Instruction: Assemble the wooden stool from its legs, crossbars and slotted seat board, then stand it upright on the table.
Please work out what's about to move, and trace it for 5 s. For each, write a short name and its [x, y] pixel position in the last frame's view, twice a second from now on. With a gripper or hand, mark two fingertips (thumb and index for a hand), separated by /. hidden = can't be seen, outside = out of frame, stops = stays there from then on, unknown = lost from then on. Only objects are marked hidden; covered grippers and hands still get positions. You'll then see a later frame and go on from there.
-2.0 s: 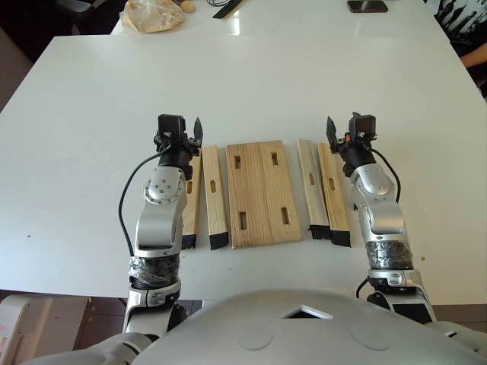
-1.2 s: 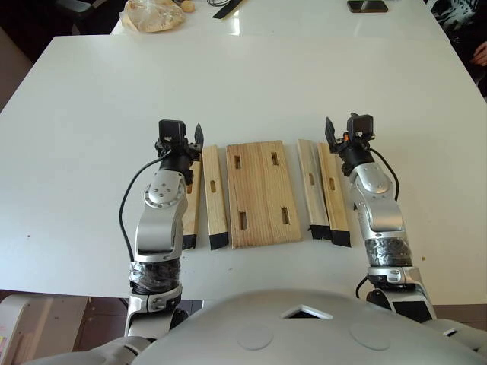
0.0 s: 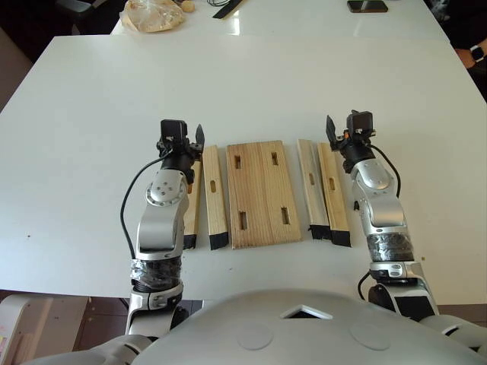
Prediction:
short wooden crossbar: hidden [166, 202] [162, 202] [151, 201] [185, 19] [292, 93] [296, 103] [298, 126] [298, 131] [300, 126] [342, 122]
left gripper: [174, 123]/[200, 124] [153, 168]/[180, 170] [143, 205]/[167, 208] [142, 205]/[157, 206] [169, 33]/[193, 41] [275, 110]/[288, 126] [278, 120]/[290, 137] [280, 138]/[290, 155] [279, 140]/[289, 157] [274, 140]/[284, 161] [249, 144]/[268, 176]
right gripper: [328, 115]/[353, 110] [343, 135]/[370, 134] [350, 135]/[377, 136] [350, 132]/[377, 131] [337, 90]/[361, 87] [307, 83]/[310, 52] [298, 118]/[294, 85] [289, 152]/[283, 123] [289, 154]/[294, 132] [292, 145]/[301, 125] [337, 138]/[344, 118]
human hand: [455, 49]/[458, 59] [469, 57]/[466, 65] [468, 59]/[465, 67] [457, 59]/[458, 66] outside [455, 50]/[459, 59] [413, 11]/[411, 20] [365, 5]/[368, 15] outside outside outside

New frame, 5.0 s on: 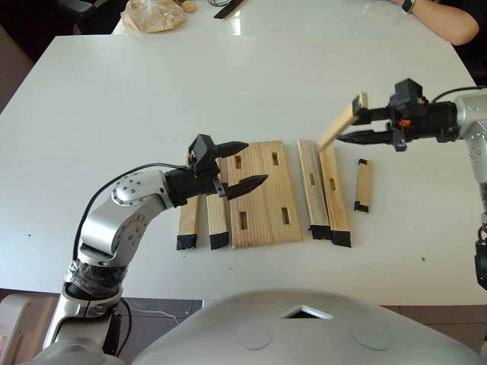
short wooden crossbar: [342, 122] [351, 158] [340, 169] [344, 168] [349, 171] [342, 174] [331, 166] [326, 157] [328, 154] stops
wooden leg with black tip: [334, 193] [334, 193] [334, 193] [334, 193] [335, 194] [335, 194] [326, 187] [321, 178] stops
pale wooden leg with black tip: [314, 189] [314, 189] [314, 189] [314, 189] [314, 189] [314, 189] [309, 188] [303, 188] stops
left gripper: [249, 144]/[268, 176] [248, 143]/[269, 175] [250, 146]/[270, 178] [250, 148]/[270, 180] [250, 149]/[271, 180] [252, 152]/[274, 183] [253, 153]/[275, 185] [253, 155]/[275, 186] [252, 157]/[273, 188] stops
right gripper: [337, 138]/[344, 118] [349, 169]/[354, 152] [340, 180]/[344, 161] [342, 178]/[347, 160] [346, 181]/[351, 163] [342, 184]/[345, 166] [332, 178]/[335, 162] [325, 169]/[327, 154] [323, 167]/[327, 147] [328, 129]/[331, 107] [310, 101]/[315, 76]

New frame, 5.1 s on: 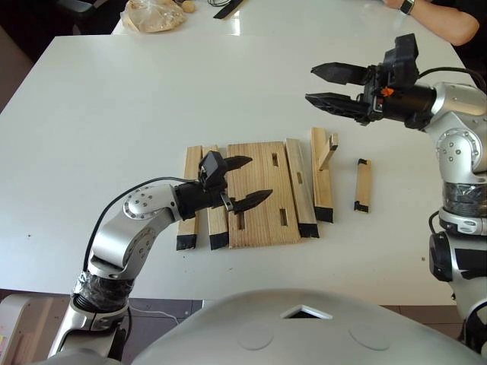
short wooden crossbar: [328, 152] [327, 153] [326, 152] [326, 152] [327, 149] [326, 147] [326, 147] [326, 147] [326, 147] [329, 144] [344, 55]
wooden leg with black tip: [321, 175] [321, 175] [321, 175] [321, 175] [321, 171] [321, 168] [321, 168] [321, 168] [321, 168] [320, 164] [294, 78]
left gripper: [253, 159]/[273, 190] [254, 163]/[274, 194] [252, 169]/[272, 200] [252, 172]/[273, 201] [256, 173]/[276, 202] [256, 177]/[276, 206] [251, 180]/[273, 207] [249, 179]/[273, 205] [251, 179]/[275, 205] [251, 179]/[274, 205] [225, 117]/[257, 129]
right gripper: [305, 96]/[310, 71] [284, 136]/[288, 113] [311, 164]/[315, 142] [320, 195]/[322, 174] [323, 191]/[325, 171] [332, 176]/[339, 156] [332, 176]/[348, 159] [325, 192]/[344, 177] [317, 193]/[341, 178] [323, 186]/[340, 177] [305, 125]/[326, 111]

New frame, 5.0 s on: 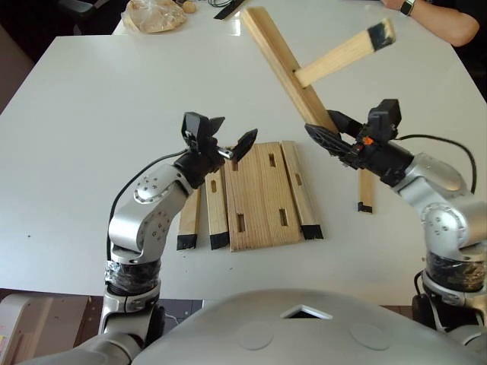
short wooden crossbar: [344, 55] [364, 41] [356, 78] [352, 110] [352, 117] [310, 144] [269, 174] [266, 178] [269, 183] [274, 188] [277, 191]
wooden leg with black tip: [294, 78] [275, 78] [272, 117] [275, 144] [276, 149] [243, 162] [213, 175] [214, 177] [220, 181] [228, 185] [234, 188]
left gripper: [225, 117]/[257, 129] [266, 109]/[288, 130] [279, 130]/[298, 153] [282, 149]/[299, 167] [282, 153]/[298, 171] [247, 165]/[263, 184] [213, 178]/[227, 199] [212, 179]/[226, 201] [217, 181]/[230, 205] [225, 183]/[236, 208] [229, 185]/[239, 211]
right gripper: [305, 125]/[326, 111] [322, 146]/[332, 118] [325, 172]/[328, 142] [323, 189]/[323, 158] [324, 194]/[322, 161] [341, 165]/[337, 136] [354, 140]/[351, 116] [346, 151]/[346, 128] [343, 153]/[344, 130] stops

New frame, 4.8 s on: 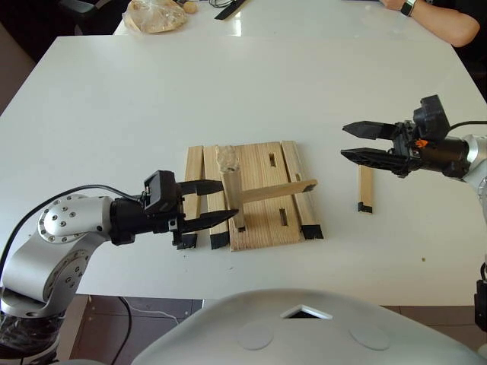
short wooden crossbar: [277, 191] [278, 192] [279, 193] [277, 191] [269, 185] [255, 191] [245, 205] [257, 198] [261, 187] stops
wooden leg with black tip: [233, 188] [236, 188] [239, 189] [236, 188] [225, 184] [197, 198] [186, 208] [202, 193] [207, 186] stops
slotted wooden seat board: [259, 196] [258, 194] [257, 193] [256, 191] [255, 190] [255, 190] [250, 194] [259, 188] [260, 178] stops
wooden leg with black tip: [215, 197] [214, 197] [214, 197] [213, 197] [212, 197] [212, 197] [208, 198] [197, 202] stops
wooden leg with black tip: [190, 198] [191, 198] [191, 198] [191, 198] [191, 198] [191, 198] [190, 198] [177, 201] stops
left gripper: [229, 185]/[239, 211] [230, 185]/[240, 212] [230, 185]/[241, 212] [227, 185]/[239, 211] [219, 182]/[231, 207] [202, 195]/[215, 216] [193, 203]/[203, 225] [205, 190]/[215, 213] [196, 176]/[206, 202] [163, 186]/[182, 200] [164, 213]/[184, 226]
right gripper: [340, 152]/[342, 129] [339, 153]/[341, 129] [338, 154]/[340, 130] [337, 156]/[339, 132] [337, 160]/[339, 136] [336, 162]/[339, 137] [334, 164]/[338, 139] [330, 165]/[333, 141] [331, 167]/[336, 144] [342, 189]/[352, 168] [348, 183]/[359, 163]

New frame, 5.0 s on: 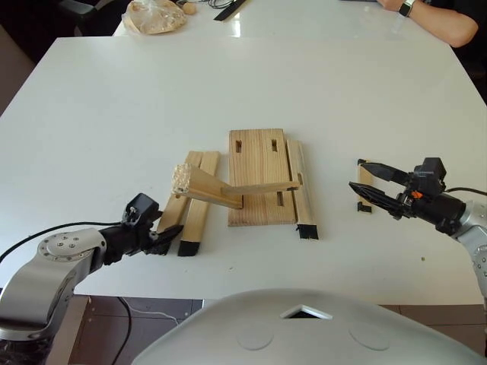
wooden leg with black tip: [177, 202] [170, 188] [167, 43] [274, 34] [323, 58] [343, 71] [343, 76] [334, 71] [310, 108] [349, 138] [346, 165]
left gripper: [164, 213]/[184, 226] [153, 197]/[171, 207] [152, 48]/[182, 56] [228, 65]/[253, 91] [257, 95]/[276, 129] [266, 111]/[281, 146] [272, 106]/[282, 141] [212, 70]/[233, 99] [207, 164]/[218, 193] [210, 194]/[223, 221] [211, 192]/[224, 219]
right gripper: [348, 183]/[359, 163] [344, 183]/[355, 163] [389, 74]/[404, 57] [350, 80]/[350, 34] [327, 105]/[314, 51] [316, 109]/[303, 71] [306, 111]/[299, 78] [304, 98]/[304, 70] [293, 125]/[296, 102] [329, 154]/[331, 132] [324, 183]/[324, 159]

